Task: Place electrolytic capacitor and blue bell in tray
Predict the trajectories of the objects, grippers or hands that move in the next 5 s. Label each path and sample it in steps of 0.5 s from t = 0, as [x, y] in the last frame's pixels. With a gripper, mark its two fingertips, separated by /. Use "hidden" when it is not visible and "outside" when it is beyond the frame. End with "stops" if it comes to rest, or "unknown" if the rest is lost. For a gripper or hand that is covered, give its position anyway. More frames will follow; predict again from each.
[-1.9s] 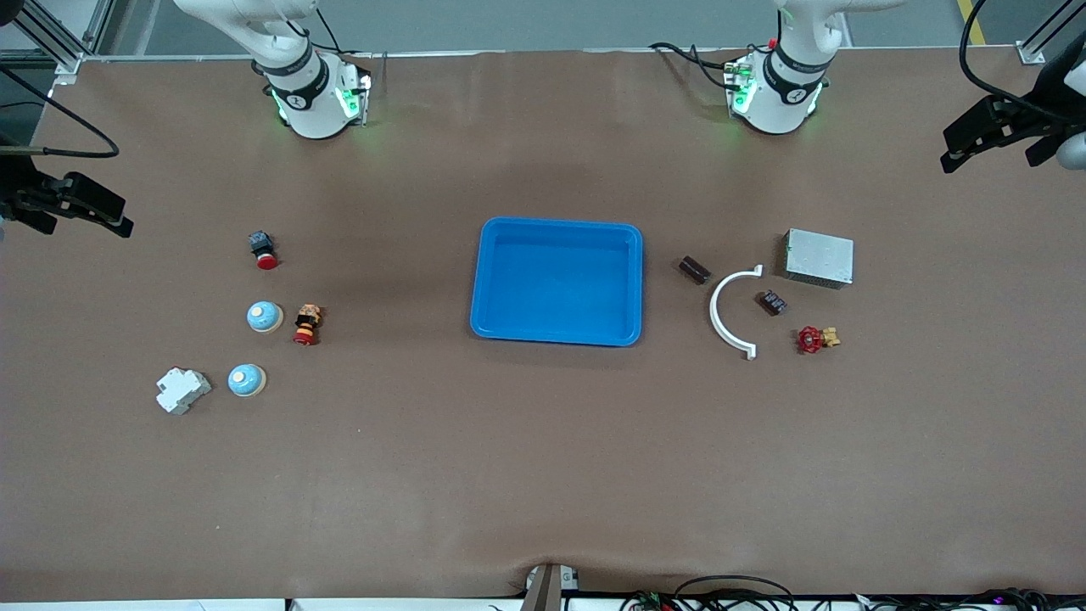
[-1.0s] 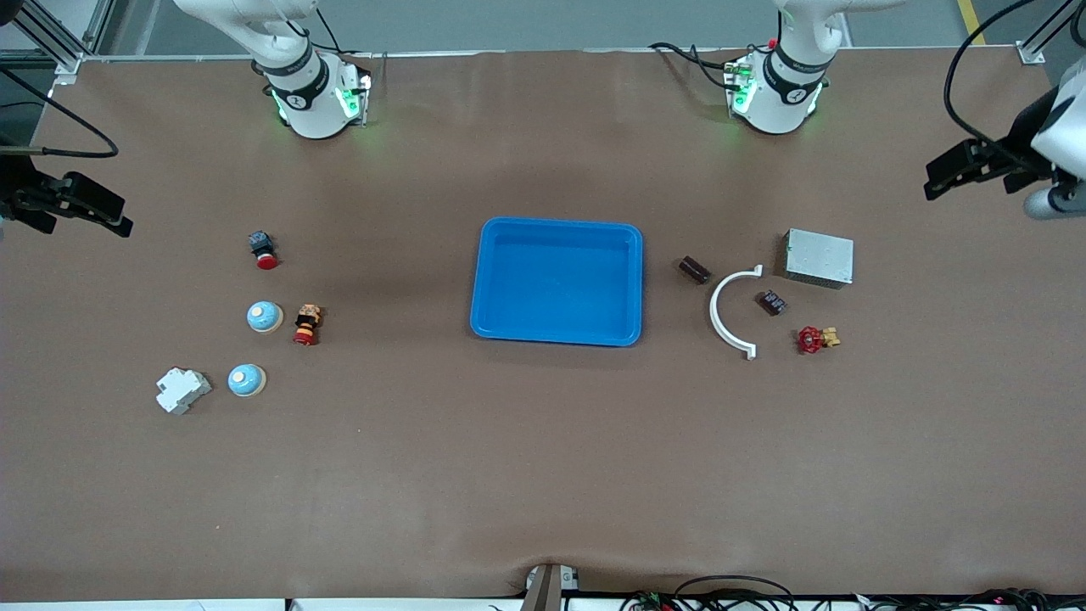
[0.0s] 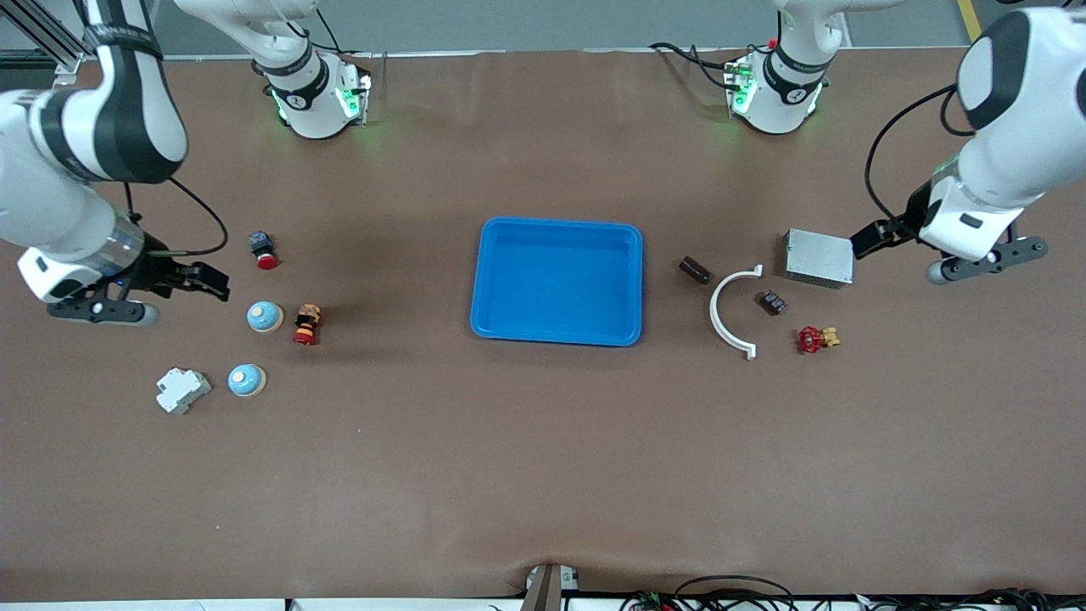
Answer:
blue bell: [265, 316] [265, 316] [265, 316] [265, 316] [265, 316] [265, 316] [266, 315] [268, 306] [271, 278] [367, 245] [446, 218]
small black capacitor: [772, 302] [772, 302] [772, 302] [772, 302] [772, 302] [771, 302] [748, 296] [672, 280] [619, 267] [612, 270] [609, 272]
robot's left gripper: [860, 253]/[915, 238] [823, 284]/[865, 264] [794, 307]/[827, 283] [776, 317]/[801, 296] [767, 316]/[789, 297] [769, 313]/[780, 305] [750, 307]/[762, 298] [671, 290]/[682, 279] [623, 270]/[633, 260] [610, 275]/[620, 264] [601, 284]/[620, 261]
robot's right gripper: [171, 293]/[224, 296] [210, 297]/[258, 300] [215, 305]/[259, 308] [235, 309]/[277, 312] [242, 316]/[284, 317] [244, 317]/[284, 319] [251, 319]/[280, 321] [253, 308]/[282, 308] [254, 276]/[286, 279] [349, 241]/[381, 249] [431, 211]/[461, 222]

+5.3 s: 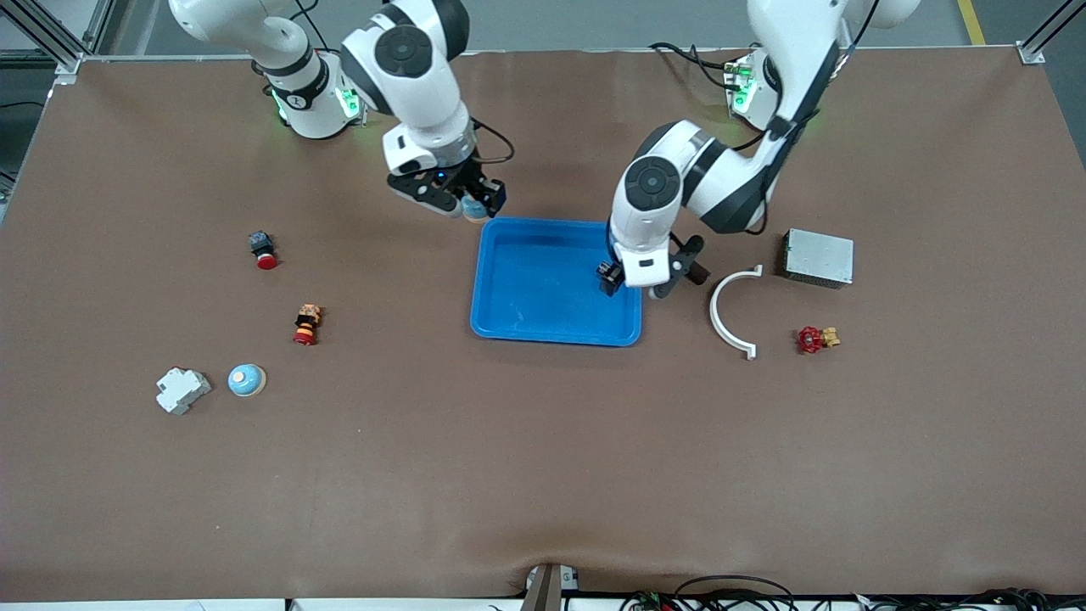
blue bell: [477, 207] [517, 209] [525, 238] [527, 251] [527, 261] stops
dark brown cylindrical capacitor: [694, 270] [694, 270] [694, 270] hidden hidden [674, 289] [648, 297] [613, 309] stops
robot's left gripper: [615, 287]/[641, 252] [685, 280]/[713, 241] [693, 277]/[717, 246] [692, 287]/[710, 262] [691, 285]/[698, 274] [689, 294]/[696, 281] [640, 306]/[645, 293] [617, 316]/[622, 303] [613, 331]/[624, 300] [646, 335]/[669, 294] [730, 337]/[767, 300]
robot's right gripper: [464, 201]/[492, 213] [505, 202]/[531, 214] [508, 233]/[533, 247] [505, 245]/[530, 259] [512, 257]/[536, 270] [513, 262]/[537, 276] [509, 263]/[544, 283] [487, 288]/[527, 307] [479, 290]/[521, 308] [370, 333]/[418, 343] [234, 357]/[282, 360]

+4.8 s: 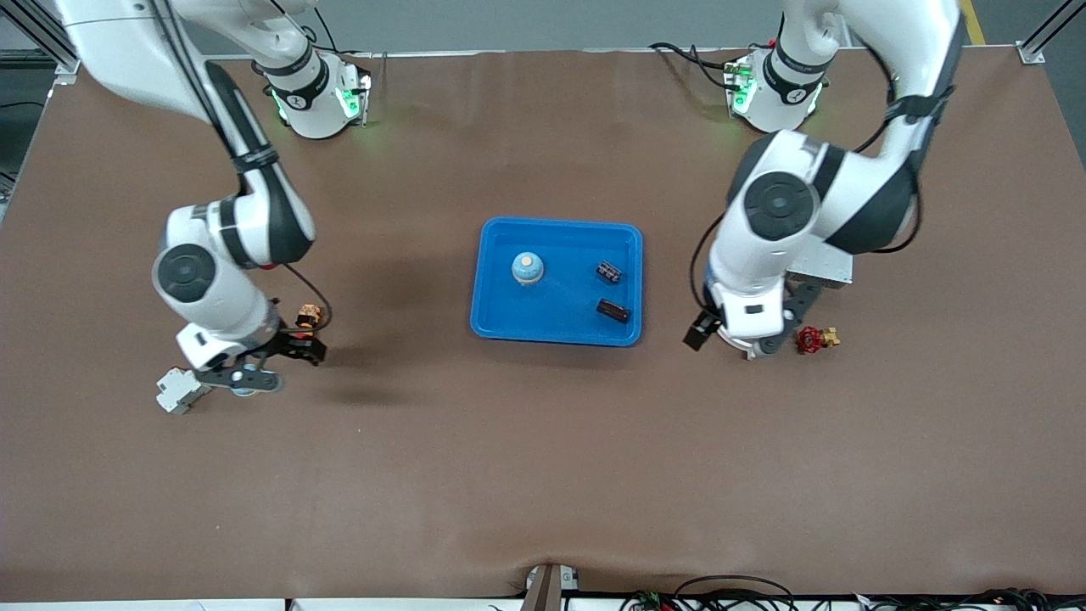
blue bell: [246, 380] [246, 380] [246, 380] [246, 380] [246, 380] [246, 380] [257, 379] [282, 375] [352, 355] [438, 327] [485, 303]
robot's left gripper: [699, 341]/[730, 301] [789, 318]/[837, 287] [855, 281]/[917, 259] [893, 253]/[963, 236] [925, 218]/[1004, 205] [940, 184]/[1017, 171] [961, 184]/[1039, 174] [958, 188]/[1035, 179] stops
robot's right gripper: [265, 356]/[314, 361] [198, 361]/[247, 362] [208, 372]/[253, 375] [222, 383]/[265, 387] [227, 386]/[270, 389] [228, 387]/[269, 388] [234, 388]/[264, 388] [261, 381]/[291, 385] [338, 360]/[365, 371] [426, 323]/[451, 338] [471, 292]/[495, 309]

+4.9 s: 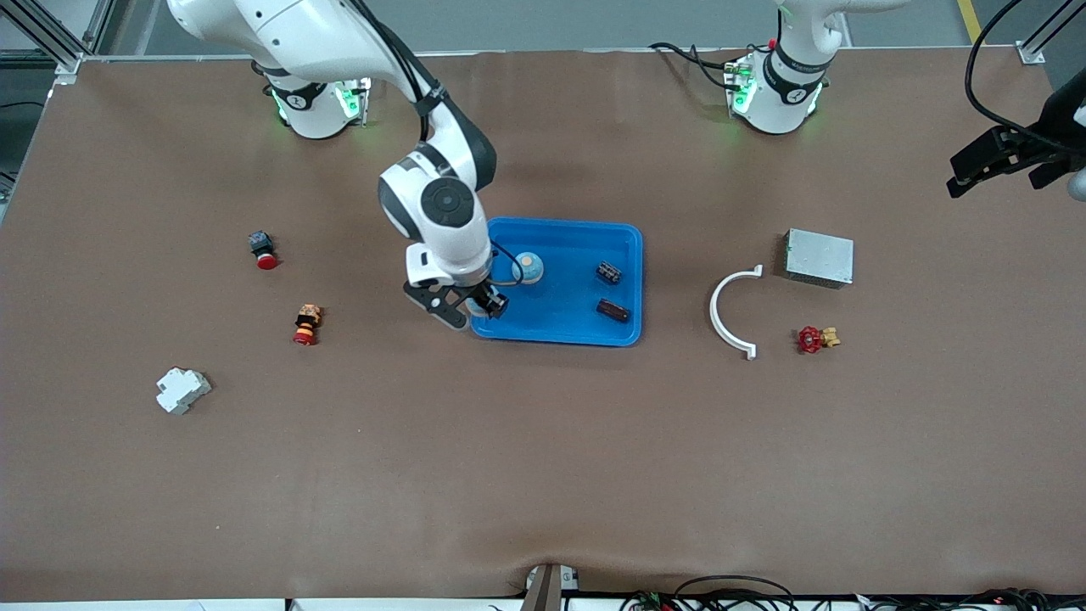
blue bell: [482, 304] [499, 300] [516, 297] [519, 303] stops
robot's right gripper: [466, 297]/[490, 313] [490, 281]/[512, 298] [498, 290]/[520, 307] [502, 296]/[523, 315] [506, 299]/[526, 318] [506, 300]/[526, 320] [506, 300]/[526, 320] [504, 293]/[533, 322] [508, 283]/[538, 312] [489, 289]/[524, 317] [404, 312]/[449, 335]

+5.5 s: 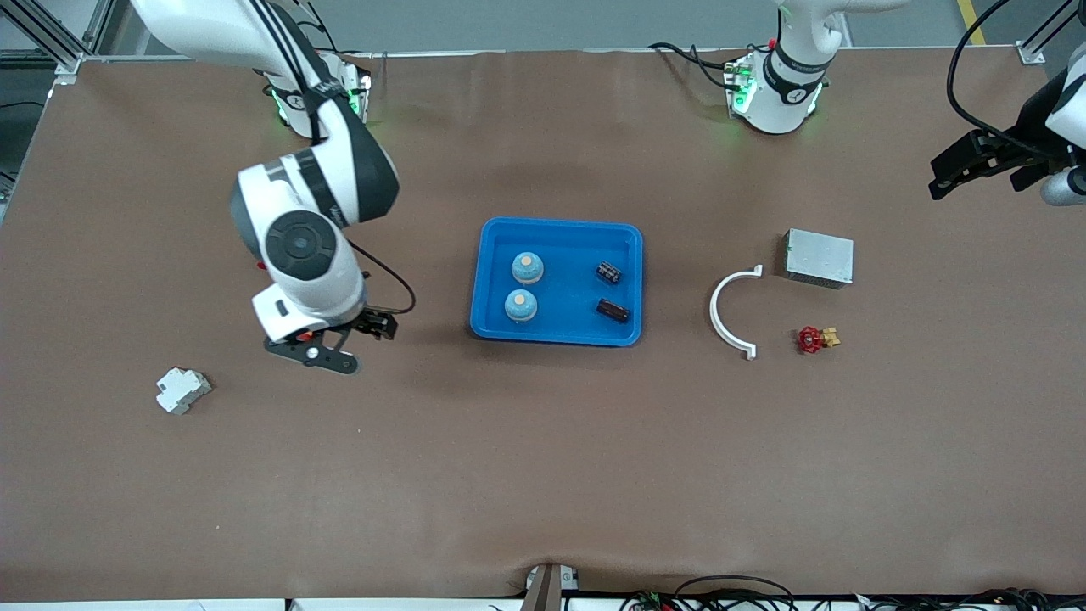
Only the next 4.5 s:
robot's right gripper: [325, 319]/[377, 334] [247, 305]/[304, 313] [176, 282]/[235, 287] [125, 271]/[188, 272] [95, 246]/[162, 247] [32, 211]/[107, 214] [19, 208]/[96, 212] [30, 211]/[105, 213] [37, 219]/[106, 221] [43, 230]/[112, 232]

